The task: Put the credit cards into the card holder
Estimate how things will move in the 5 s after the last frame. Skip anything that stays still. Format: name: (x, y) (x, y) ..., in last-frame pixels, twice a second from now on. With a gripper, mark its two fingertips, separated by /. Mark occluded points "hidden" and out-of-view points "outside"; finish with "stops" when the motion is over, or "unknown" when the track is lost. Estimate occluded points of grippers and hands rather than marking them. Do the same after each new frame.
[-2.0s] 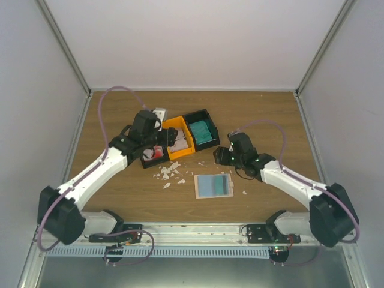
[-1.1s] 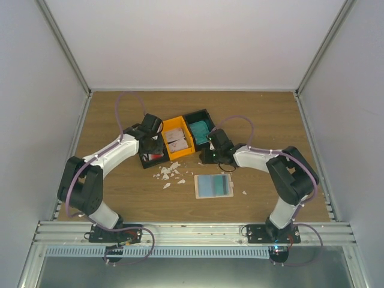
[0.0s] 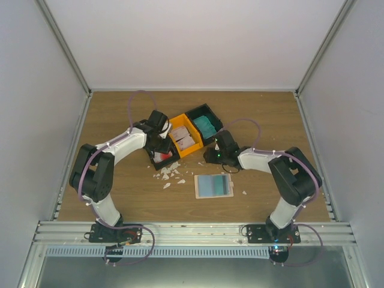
robot's left gripper: (162, 148)/(170, 150) (161, 151)/(170, 154) (161, 151)/(169, 154) (163, 153)/(169, 155) (165, 154)/(171, 156) (168, 160)/(174, 162) (165, 159)/(176, 162) (167, 161)/(176, 164) stops
robot's right gripper: (204, 156)/(212, 156) (190, 160)/(198, 159) (185, 162)/(193, 161) (183, 160)/(192, 159) (183, 160)/(192, 159) (183, 160)/(192, 159) (184, 158)/(192, 157) (186, 159)/(195, 158) stops

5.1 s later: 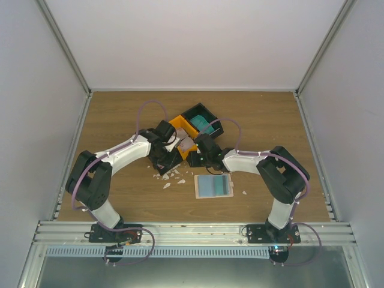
red and white credit card: hidden hidden (164, 149) (163, 135) (168, 135) (170, 133) (170, 134) (170, 136) (164, 139) (151, 140) (144, 141)
red and white credit card: hidden hidden (165, 149) (163, 135) (168, 135) (171, 134) (172, 134) (172, 136) (171, 139) (169, 141) (167, 145)
robot's left gripper: (168, 163)/(173, 165) (168, 159)/(169, 160) (160, 144)/(160, 144) (162, 132)/(162, 132) (161, 133)/(163, 132) (160, 134)/(164, 133) (161, 136)/(162, 135) (164, 139)/(165, 139) (161, 141)/(161, 140) (147, 141)/(147, 140) (140, 143)/(140, 143)
robot's right gripper: (187, 159)/(196, 158) (187, 157)/(196, 157) (182, 147)/(193, 146) (170, 146)/(175, 145) (169, 140)/(169, 140) (173, 139)/(173, 139) (173, 140)/(173, 140) (173, 144)/(173, 144) (173, 144)/(173, 145) (172, 146)/(172, 146) (167, 154)/(167, 154)

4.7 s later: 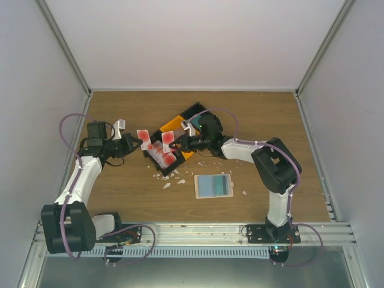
red and white credit card: (144, 140) (144, 142) (147, 143) (169, 157) (200, 180) (210, 184) (210, 182) (208, 184) (209, 184) (211, 184) (213, 186)
red and white credit card: (168, 142) (167, 148) (166, 155) stops
robot's left gripper: (141, 142)/(141, 142) (140, 144)/(141, 144) (143, 145)/(143, 145) (169, 157)/(169, 157) (198, 180)/(198, 180) (208, 185)/(208, 185) (204, 185)/(205, 185) (206, 185)/(206, 185) (206, 184)/(206, 184) (207, 186)/(207, 186) (210, 187)/(210, 186)
robot's right gripper: (170, 146)/(170, 146) (167, 155)/(168, 155) (169, 156)/(174, 155) (197, 155)/(208, 154) (219, 181)/(232, 181) (225, 189)/(233, 189) stops

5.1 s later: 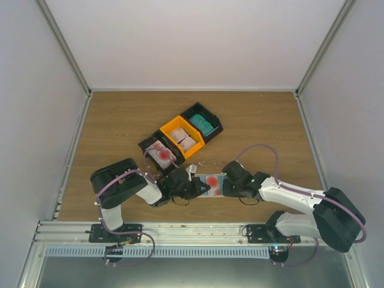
red and white credit card: (213, 186) (215, 187) (219, 187) stops
robot's left gripper: (209, 188)/(210, 188) (212, 189)/(212, 189) (216, 189)/(217, 188) (213, 194)/(219, 191) (209, 195)/(218, 192) (212, 194)/(214, 194) (216, 194)/(218, 194) (205, 166)/(217, 170) (165, 145)/(178, 149) (156, 150)/(166, 154) (154, 149)/(167, 154)
robot's right gripper: (224, 189)/(231, 189) (224, 188)/(231, 189) (223, 188)/(231, 189) (225, 186)/(235, 187) (223, 189)/(234, 190) (222, 190)/(232, 190) (222, 189)/(232, 190) (224, 177)/(235, 178) (207, 170)/(217, 171) (188, 165)/(197, 164) (179, 170)/(189, 168)

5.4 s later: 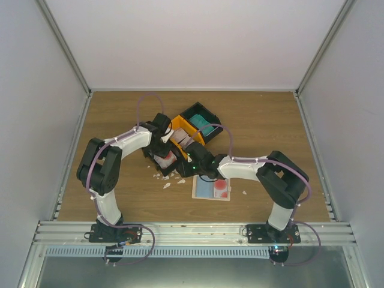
red and white credit card: (166, 158) (168, 157) (169, 156) (168, 153) (161, 140) (162, 135) (184, 151) (198, 177) (201, 182) (209, 182) (217, 183)
robot's left gripper: (158, 151)/(166, 155) (161, 153)/(167, 155) (166, 152)/(170, 153) (173, 155)/(173, 155) (154, 134)/(155, 134) (156, 133)/(157, 133) (177, 150)/(177, 150) (191, 178)/(191, 178) (192, 179)/(192, 180) (181, 165)/(193, 179) (182, 170)/(196, 179)
robot's right gripper: (176, 169)/(186, 167) (174, 168)/(183, 166) (174, 168)/(183, 166) (174, 167)/(183, 165) (167, 164)/(176, 163) (167, 155)/(176, 153) (195, 153)/(205, 144) (202, 175)/(209, 166) (204, 184)/(204, 181) (208, 174)/(209, 173) (224, 181)/(224, 181)

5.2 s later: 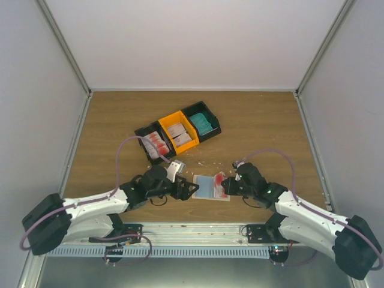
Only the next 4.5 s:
open card holder with blue sleeves: (211, 188) (211, 188) (212, 188) (213, 187) (214, 187) (214, 187) (215, 187) (217, 187) (219, 186) (221, 185)
red and white credit card: (221, 188) (221, 188) (221, 188) (222, 187) (223, 185) (224, 185) (225, 185) (226, 184) (227, 182) (228, 181)
robot's left gripper: (185, 180)/(198, 186) (192, 181)/(200, 184) (191, 189)/(197, 191) (195, 193)/(199, 194) (195, 193)/(198, 193) (196, 193)/(198, 193) (197, 192)/(199, 193) (197, 192)/(199, 193) (199, 192)/(201, 192) (201, 192)/(203, 192)
robot's right gripper: (222, 183)/(223, 183) (218, 185)/(218, 185) (218, 187)/(219, 187) (218, 187)/(219, 187) (222, 185)/(223, 185) (220, 186)/(221, 187) (220, 187)/(221, 187) (216, 188)/(217, 188) (215, 185)/(222, 187) (215, 183)/(224, 184)

